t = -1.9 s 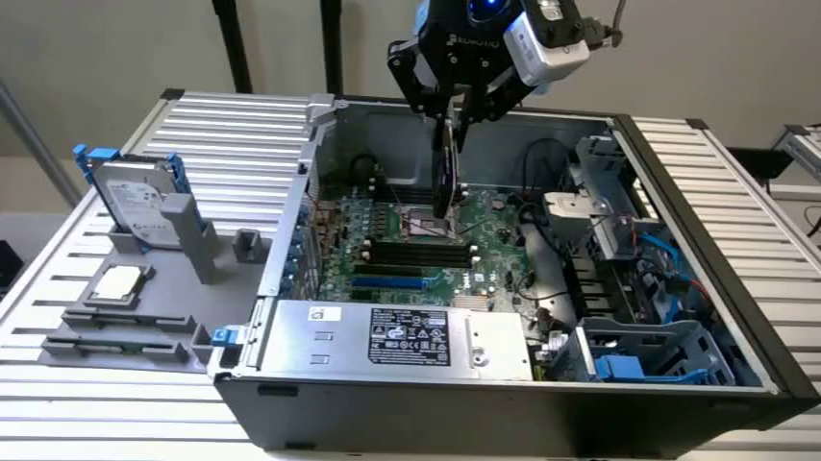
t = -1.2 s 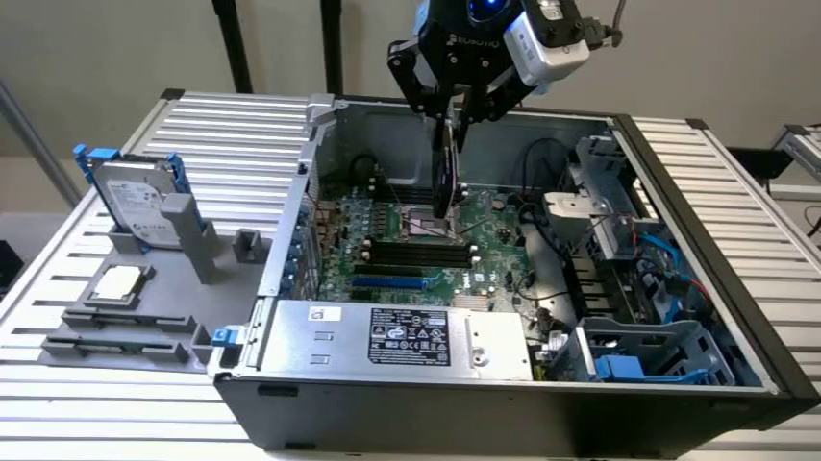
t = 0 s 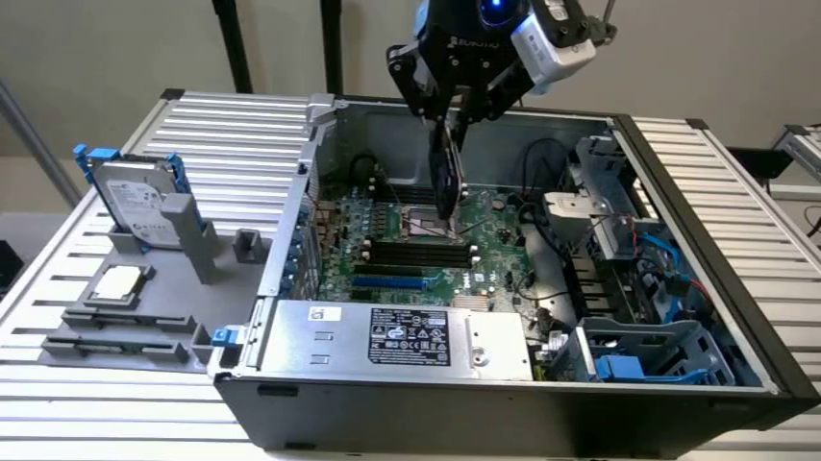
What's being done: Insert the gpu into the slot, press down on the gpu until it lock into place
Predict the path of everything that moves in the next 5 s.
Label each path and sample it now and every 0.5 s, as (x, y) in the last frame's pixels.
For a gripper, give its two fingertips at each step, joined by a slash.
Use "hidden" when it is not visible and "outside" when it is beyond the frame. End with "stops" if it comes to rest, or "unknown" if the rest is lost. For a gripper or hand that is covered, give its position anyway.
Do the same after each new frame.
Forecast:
graphics card with black cooler: (444, 160) (443, 161) (441, 162) (440, 163) (438, 164) (436, 165) (435, 167) (434, 169) (433, 171) stops
gripper: (450, 144)/(435, 144) (449, 145)/(434, 145) (448, 146)/(433, 147) (447, 147)/(432, 149) (445, 148)/(431, 151) (445, 151)/(432, 155) (445, 154)/(433, 159) (446, 157)/(435, 163) (446, 161)/(436, 167) (445, 164)/(436, 172) (444, 168)/(437, 176)

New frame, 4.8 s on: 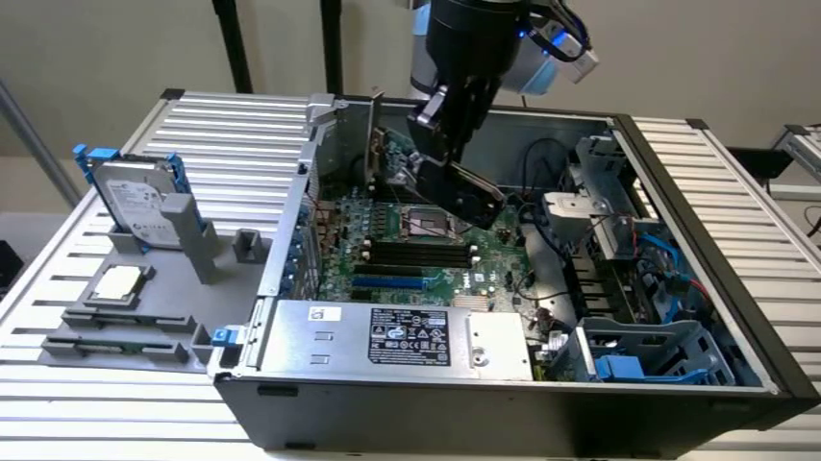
graphics card with black cooler: (431, 175) (430, 178) (429, 182) (428, 185) (427, 187) (426, 193) (423, 202) (421, 208) (419, 212) (416, 216) (409, 223)
gripper: (445, 166)/(437, 174) (444, 170)/(437, 178) (443, 173)/(438, 182) (442, 177)/(438, 186) (441, 178)/(438, 188) (437, 181)/(435, 192) (436, 193)/(434, 203) (435, 198)/(433, 209) (434, 202)/(433, 213) (430, 206)/(429, 218) (423, 212)/(422, 223)

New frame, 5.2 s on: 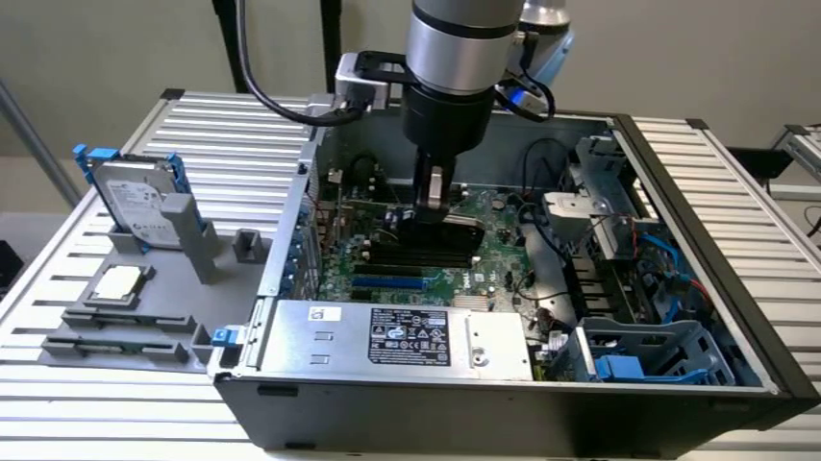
graphics card with black cooler: (407, 225) (401, 232) (397, 237) (394, 240) (393, 242) (393, 243) (393, 243) (392, 244) (390, 245) (388, 248) (386, 250)
gripper: (420, 214)/(420, 225) (414, 221)/(413, 232) (410, 228)/(410, 239) (406, 232)/(405, 244) (403, 233)/(403, 244) (403, 233)/(403, 244) (403, 232)/(403, 244) (401, 233)/(401, 244) (401, 234)/(400, 246) stops

